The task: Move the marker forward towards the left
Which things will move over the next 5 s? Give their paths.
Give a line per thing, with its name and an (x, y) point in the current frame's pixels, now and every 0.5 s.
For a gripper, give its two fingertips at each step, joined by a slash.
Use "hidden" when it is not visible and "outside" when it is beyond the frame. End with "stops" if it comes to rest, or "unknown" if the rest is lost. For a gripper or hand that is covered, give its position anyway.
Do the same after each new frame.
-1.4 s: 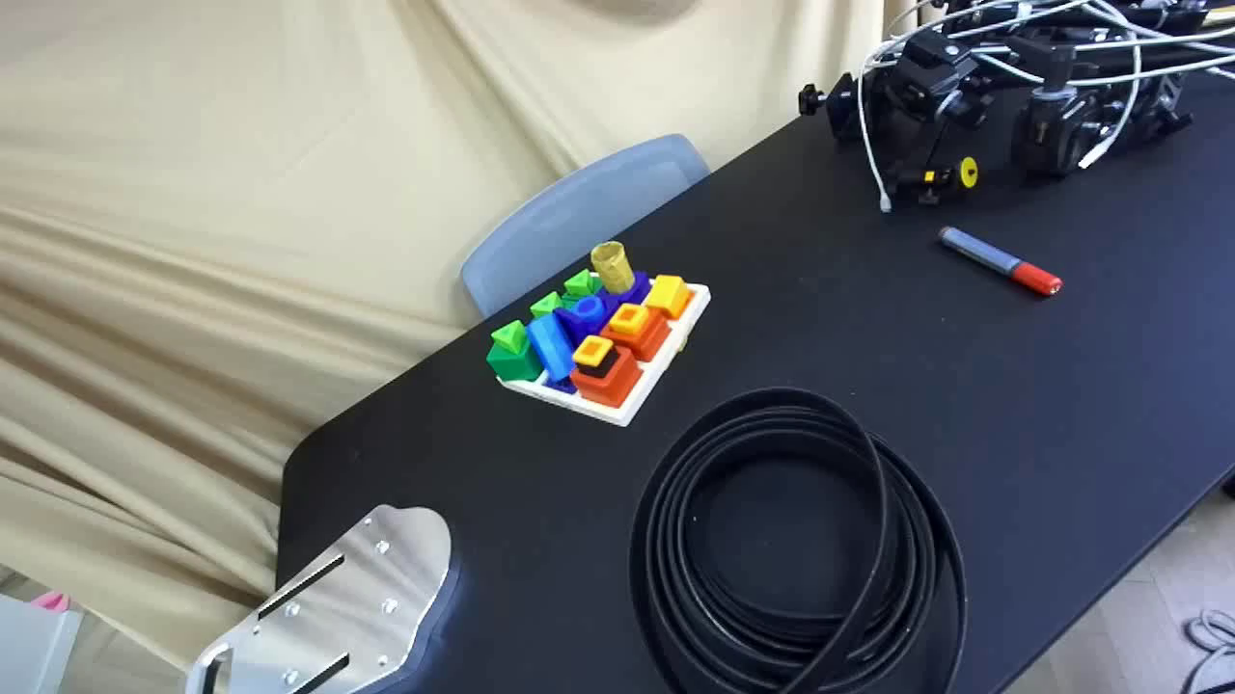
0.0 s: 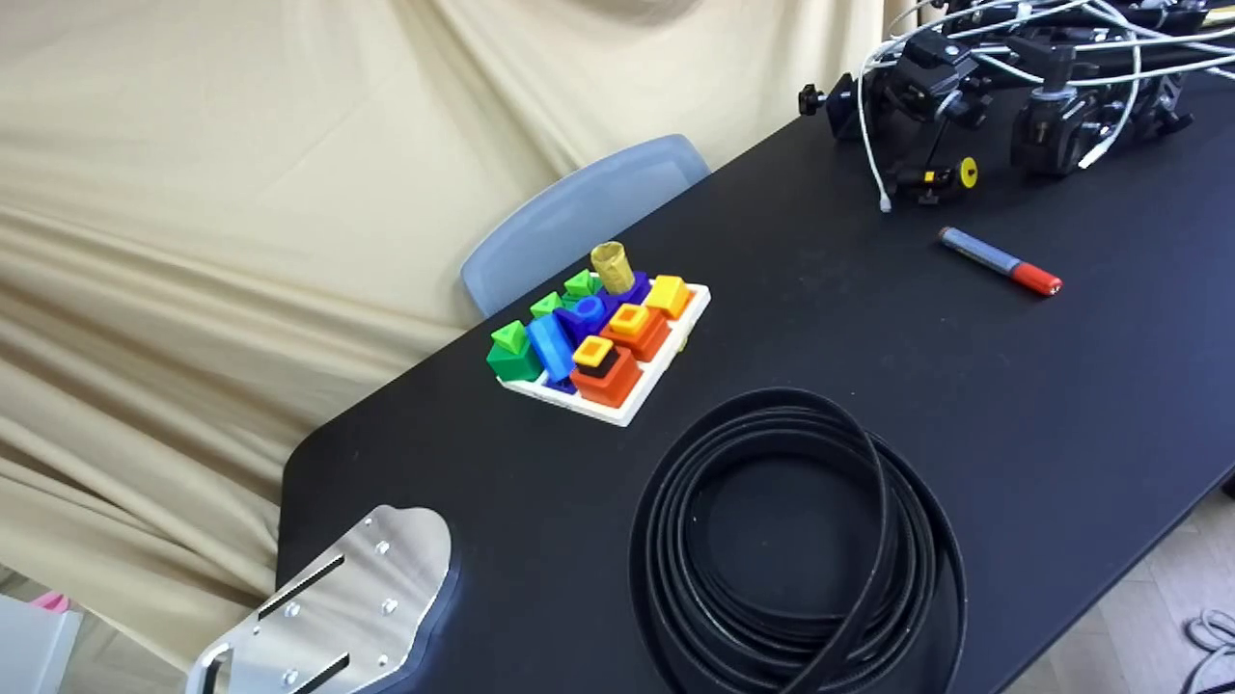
grey marker with red cap: (1000, 260) (1000, 260) (1000, 260) (1000, 260) (1000, 260) (1000, 260) (1000, 260) (1003, 259) (983, 250) (929, 257) (864, 272)
black robot gripper: outside outside outside (1045, 165)/(1161, 118) (1008, 206)/(1113, 157) (982, 245)/(1079, 200) (980, 273)/(1054, 242) (1001, 271)/(1028, 257) (985, 261)/(1002, 250) (930, 269)/(947, 257) (864, 283)/(881, 272)

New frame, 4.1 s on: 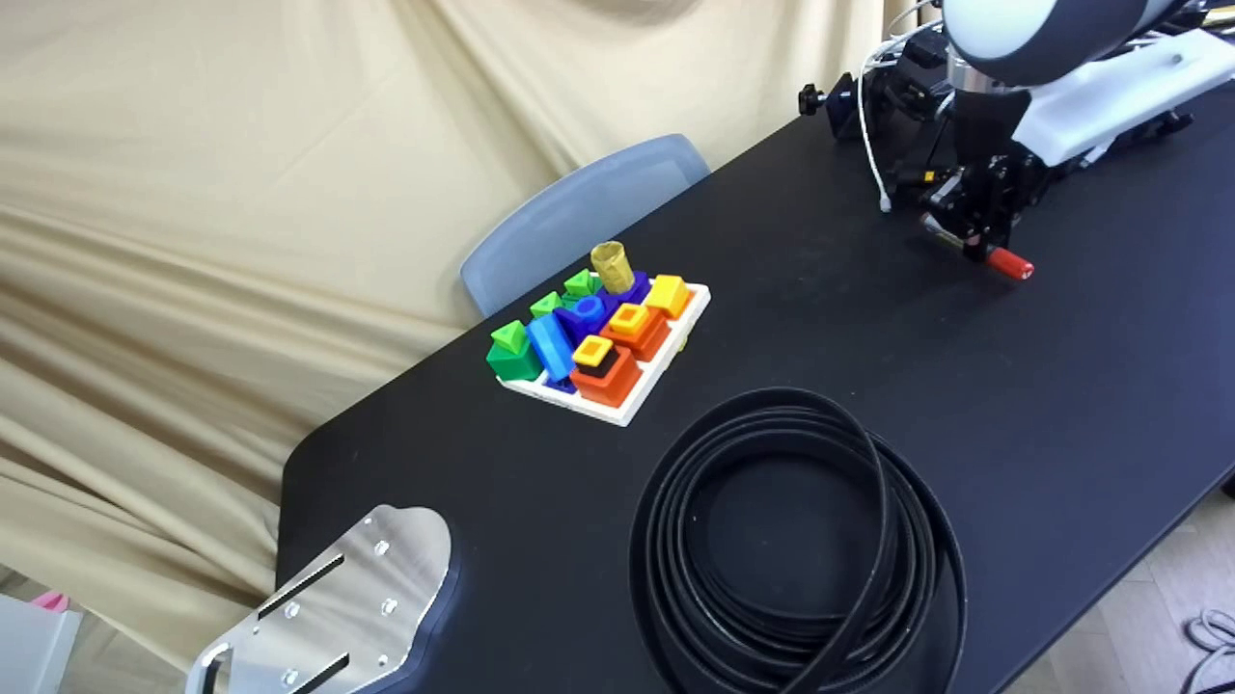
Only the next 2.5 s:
grey marker with red cap: (976, 247) (911, 261) (846, 276) (816, 286) (810, 293) (807, 297)
black robot gripper: (978, 258)/(996, 247) (912, 273)/(930, 261) (847, 287)/(864, 276) (808, 293)/(840, 272) (788, 293)/(845, 255) (778, 293)/(847, 247)

